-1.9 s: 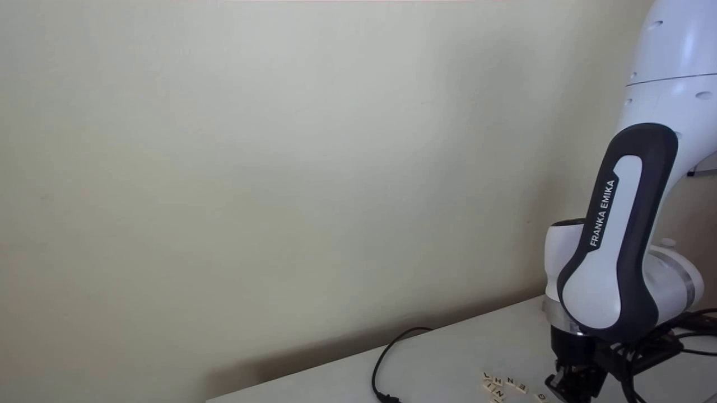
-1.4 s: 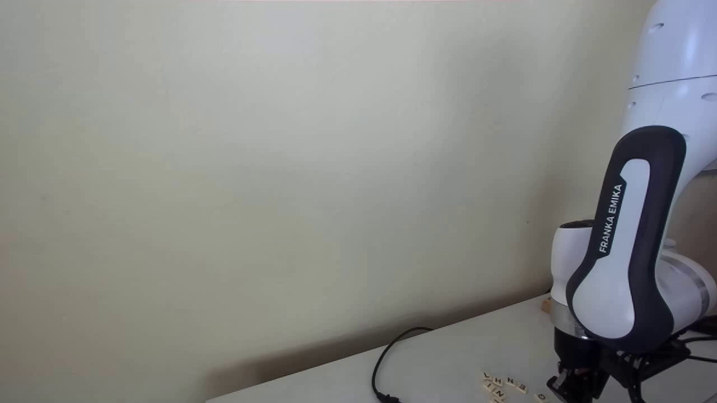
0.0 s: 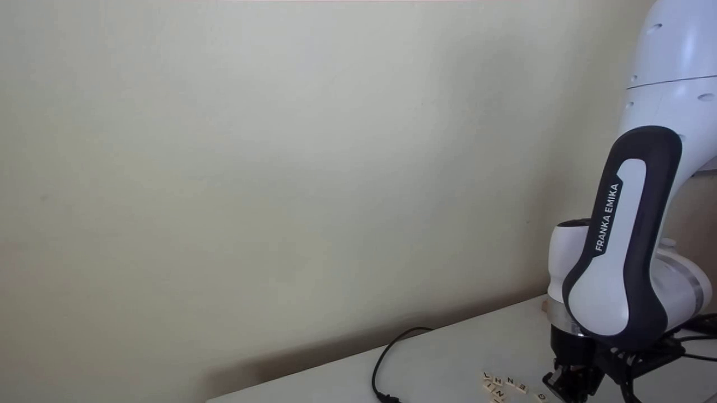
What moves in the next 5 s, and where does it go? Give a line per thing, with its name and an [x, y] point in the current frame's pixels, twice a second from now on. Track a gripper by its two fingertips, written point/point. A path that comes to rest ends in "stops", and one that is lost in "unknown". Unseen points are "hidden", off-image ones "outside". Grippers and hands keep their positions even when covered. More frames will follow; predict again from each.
gripper: outside outside outside outside outside outside outside [605, 387]/[559, 392] [606, 383]/[558, 387] [604, 380]/[555, 383] [597, 371]/[547, 372]

